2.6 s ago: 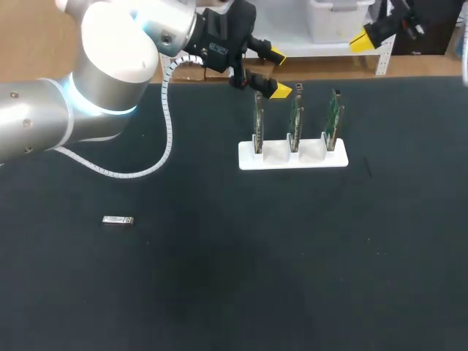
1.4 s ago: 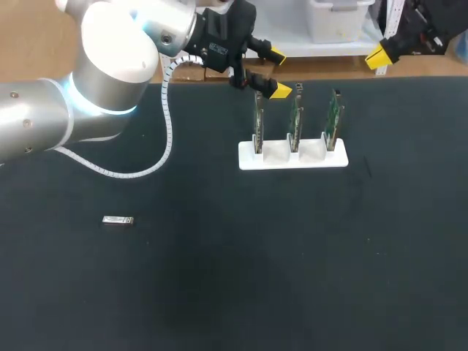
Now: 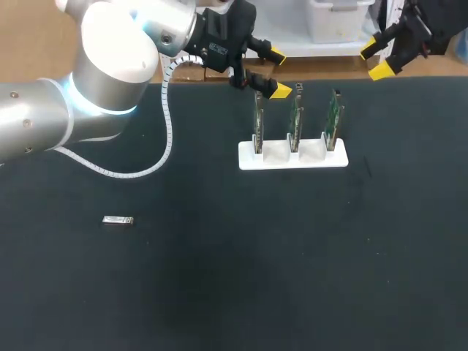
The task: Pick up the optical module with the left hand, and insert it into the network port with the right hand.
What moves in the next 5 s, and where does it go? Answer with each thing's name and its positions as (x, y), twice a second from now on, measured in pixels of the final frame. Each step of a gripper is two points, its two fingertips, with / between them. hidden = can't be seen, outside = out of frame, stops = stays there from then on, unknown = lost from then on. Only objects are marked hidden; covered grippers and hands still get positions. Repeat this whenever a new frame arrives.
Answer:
robot's left gripper: (282, 61)/(287, 92) (282, 61)/(287, 91) (272, 41)/(279, 74) (235, 67)/(246, 100) (196, 96)/(208, 129) (167, 120)/(178, 148) (167, 119)/(177, 146) (162, 141)/(168, 171) (134, 168)/(136, 197) (119, 188)/(121, 220) (111, 193)/(115, 224)

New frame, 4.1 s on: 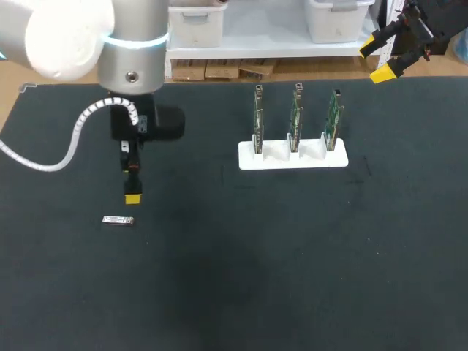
robot's left gripper: (131, 171)/(133, 200) (115, 193)/(117, 224) (111, 193)/(115, 224) (119, 180)/(124, 217) (113, 187)/(104, 221) (110, 198)/(104, 234) (109, 203)/(103, 238) (110, 201)/(103, 235) (111, 202)/(106, 237) stops

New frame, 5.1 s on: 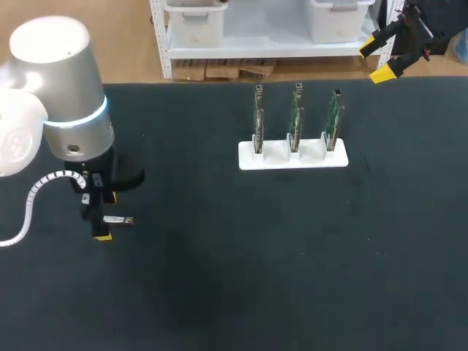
small silver optical module: (118, 220) (118, 220) (126, 212) (114, 175) (110, 165) (114, 135) (136, 90) (151, 69) (159, 59) (159, 59) (181, 45)
robot's left gripper: (111, 203)/(106, 238) (108, 215)/(107, 225) (114, 215)/(113, 219) (106, 181)/(104, 185) (103, 170)/(100, 173) (108, 145)/(106, 149) (137, 97)/(135, 102) (154, 77)/(152, 81) (158, 70)/(156, 74) (158, 70)/(156, 73) (169, 51)/(167, 55)

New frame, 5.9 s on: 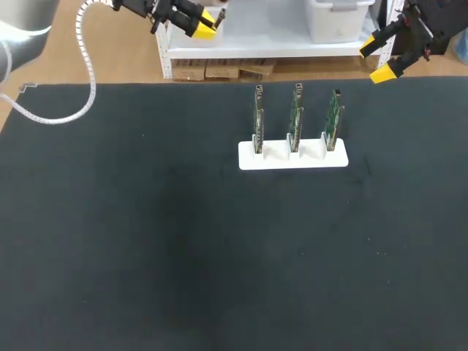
small silver optical module: (219, 20) (220, 15) hidden (255, 4) (269, 6) (280, 3) (285, 7) (299, 19) (315, 46) (327, 49) (336, 51)
robot's left gripper: (215, 29)/(214, 34) (216, 23)/(215, 28) outside (257, 11)/(257, 16) (273, 13)/(273, 17) (279, 11)/(279, 15) (281, 11)/(281, 16) (297, 27)/(297, 31) (316, 62)/(316, 67) (325, 57)/(327, 61) (331, 63)/(333, 67)

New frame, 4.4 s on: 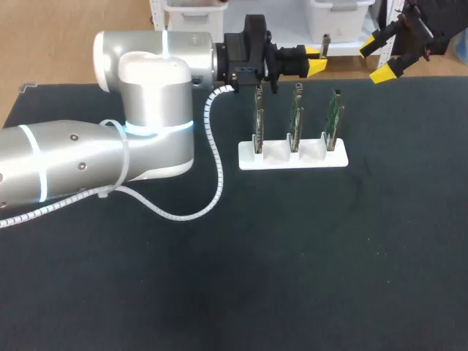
small silver optical module: (325, 48) (335, 51) (339, 48) (347, 50) stops
robot's left gripper: (322, 58)/(324, 62) (332, 62)/(333, 66) (338, 60)/(339, 64) (344, 61)/(345, 65) stops
robot's right gripper: (371, 78)/(361, 55) (371, 78)/(361, 55) (371, 78)/(361, 55) (371, 78)/(361, 55) (371, 78)/(361, 55) (371, 78)/(361, 55) (371, 78)/(361, 55) (367, 71)/(356, 47) (359, 59)/(347, 36) (358, 61)/(343, 37) (351, 61)/(337, 37)

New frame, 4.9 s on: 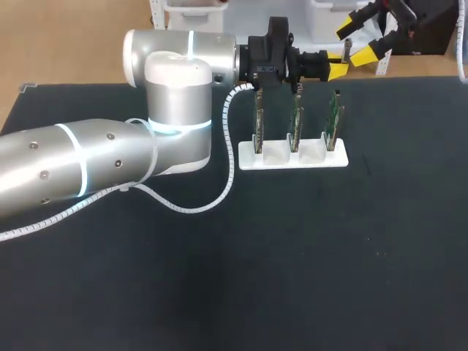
small silver optical module: (347, 52) (347, 52) (345, 53) (345, 53) (347, 53) (348, 54) (348, 54) (347, 55) (345, 56) (344, 61) (342, 72)
robot's left gripper: (344, 64)/(345, 68) (344, 64)/(345, 68) (345, 64)/(346, 68) (343, 58)/(347, 74) (340, 50)/(348, 79) (334, 53)/(342, 81) (324, 63)/(333, 90) (319, 62)/(328, 89) (318, 58)/(326, 85) stops
robot's right gripper: (352, 61)/(338, 37) (348, 56)/(339, 39) (343, 49)/(341, 45) (343, 49)/(341, 45) (345, 47)/(343, 44) (346, 48)/(344, 44) (346, 48)/(344, 44) (346, 49)/(344, 45) (344, 50)/(342, 46) (342, 54)/(340, 50) (341, 67)/(338, 64)

